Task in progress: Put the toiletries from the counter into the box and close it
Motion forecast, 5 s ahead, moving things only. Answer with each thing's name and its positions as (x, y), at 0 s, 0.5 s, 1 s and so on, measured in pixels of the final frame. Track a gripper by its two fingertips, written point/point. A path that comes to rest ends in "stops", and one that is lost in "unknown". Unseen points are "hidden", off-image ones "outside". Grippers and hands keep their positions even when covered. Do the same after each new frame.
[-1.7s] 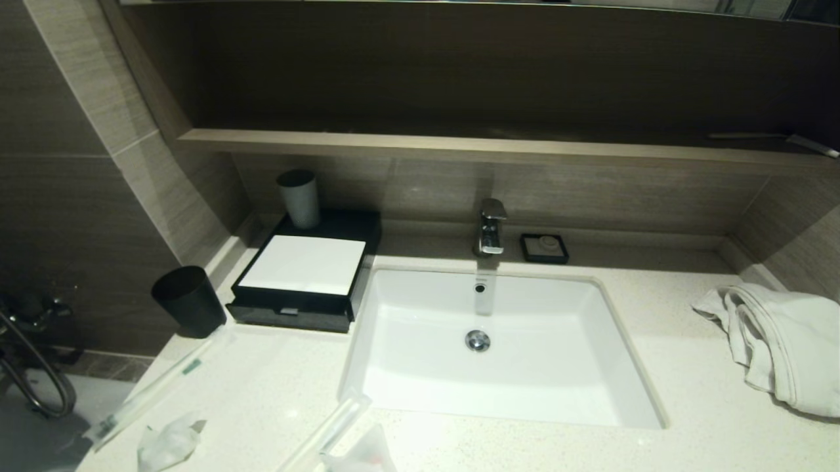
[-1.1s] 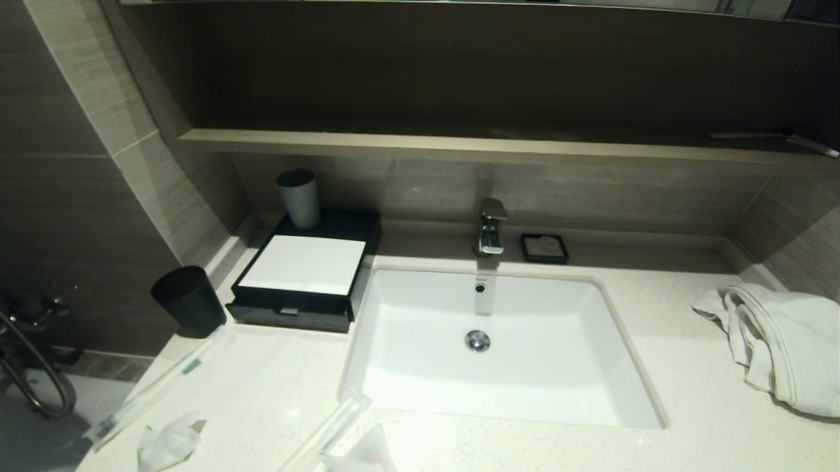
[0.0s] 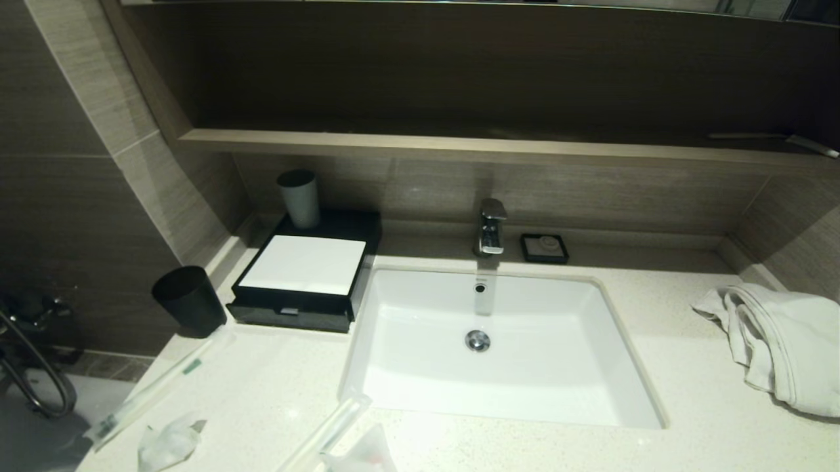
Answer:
robot's left gripper: outside outside outside outside outside (35, 315)/(39, 315) (97, 298)/(100, 298) (126, 255)/(128, 256) (144, 258)/(146, 258) (151, 262)/(153, 262) (140, 267)/(161, 267)

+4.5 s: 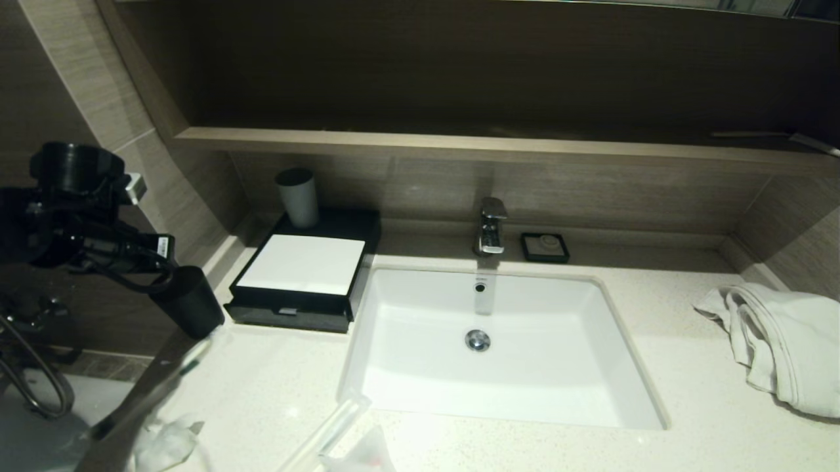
robot's left gripper: (151, 263)/(153, 263) (138, 267)/(163, 267) (123, 271)/(179, 270) (105, 275)/(175, 271) (101, 280)/(176, 274) (108, 289)/(182, 283) (113, 297)/(187, 291) (118, 300)/(190, 294) (135, 303)/(181, 299) (161, 301)/(165, 300) (151, 284)/(155, 283)

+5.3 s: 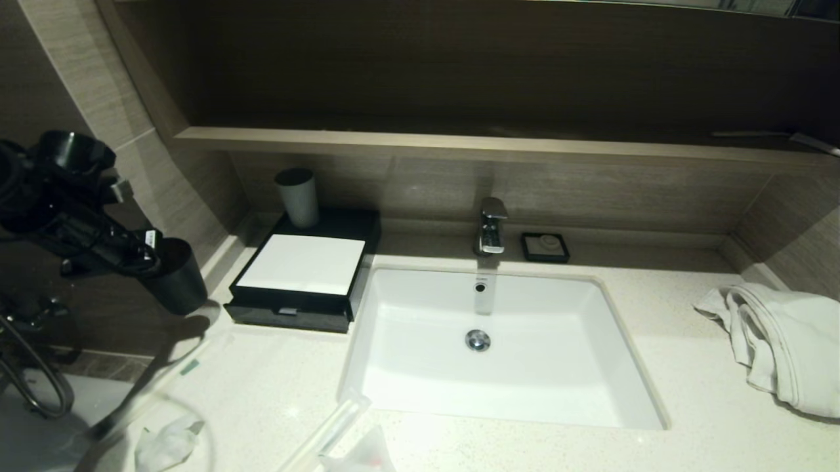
black cup: (172, 277) (182, 268) (192, 257) (209, 239) (235, 234) (253, 235) (272, 237) (279, 238) (282, 240) stops
robot's left gripper: (146, 274)/(150, 273) (156, 270)/(159, 269) (164, 258)/(167, 257) (178, 238)/(181, 237) (212, 231)/(215, 231) (242, 228)/(244, 228) (249, 230)/(253, 230) (264, 230)/(267, 230) (264, 232)/(267, 232) stops

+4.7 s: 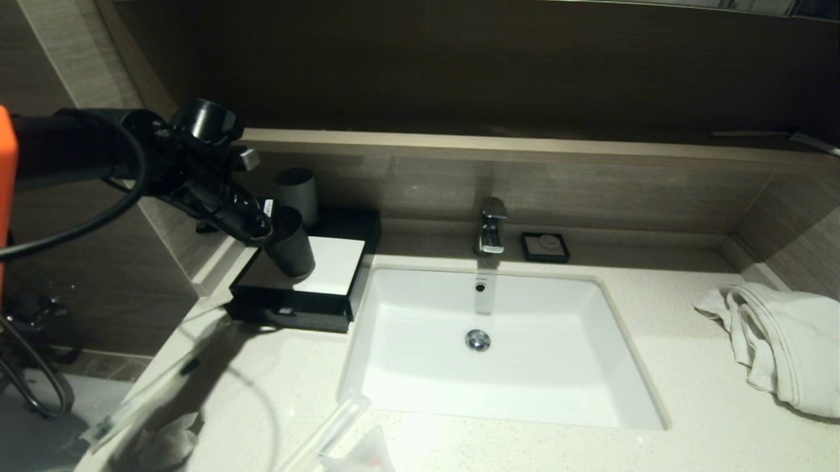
robot's left gripper: (266, 235)/(269, 235) (268, 238)/(271, 238) (265, 240)/(280, 240) (254, 229)/(295, 229) (239, 205)/(292, 203) (227, 195)/(260, 193) (237, 254)/(239, 254) (240, 275)/(241, 275) (263, 284)/(265, 284) (262, 286)/(283, 287) (260, 271)/(304, 275)

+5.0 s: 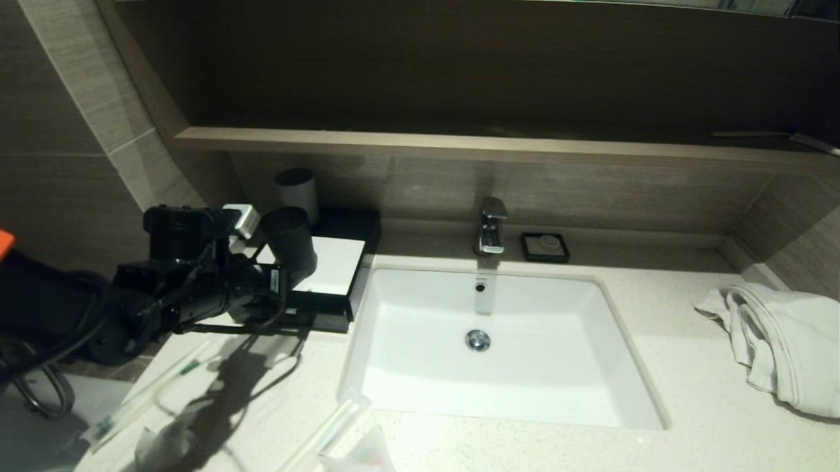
black cup: (290, 244) (290, 244) (290, 244) (290, 244) (290, 244) (290, 244) (290, 241) (290, 237) (290, 230) (295, 217) (305, 211)
robot's left gripper: (260, 271)/(304, 275) (268, 268)/(318, 273) (268, 266)/(321, 271) (269, 261)/(323, 265) (273, 261)/(325, 265) (274, 260)/(327, 264) (276, 259)/(324, 262) (283, 258)/(314, 260) (282, 245)/(314, 247) (287, 231)/(318, 233) (298, 225)/(328, 227)

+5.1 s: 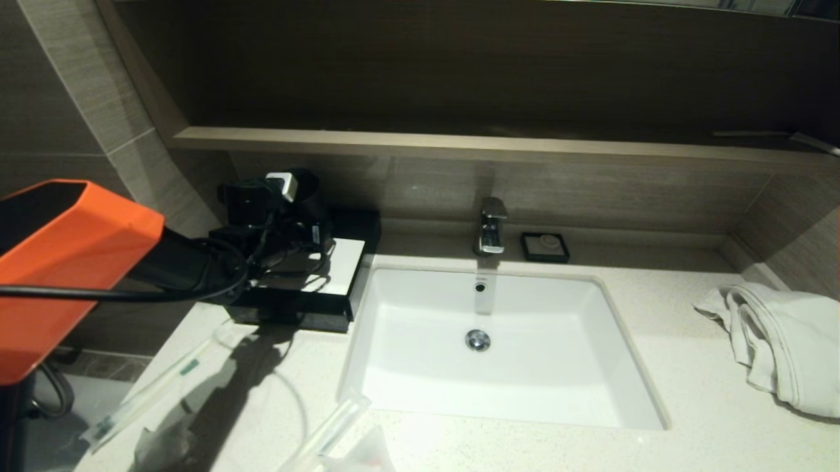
black cup: (306, 210) (314, 207) (322, 207) (328, 206) (333, 203) (336, 201) stops
robot's left gripper: (299, 224)/(329, 226) (308, 219)/(337, 221) (318, 220)/(346, 222) (325, 220)/(353, 222) (328, 213)/(356, 214) (330, 211)/(357, 212) stops

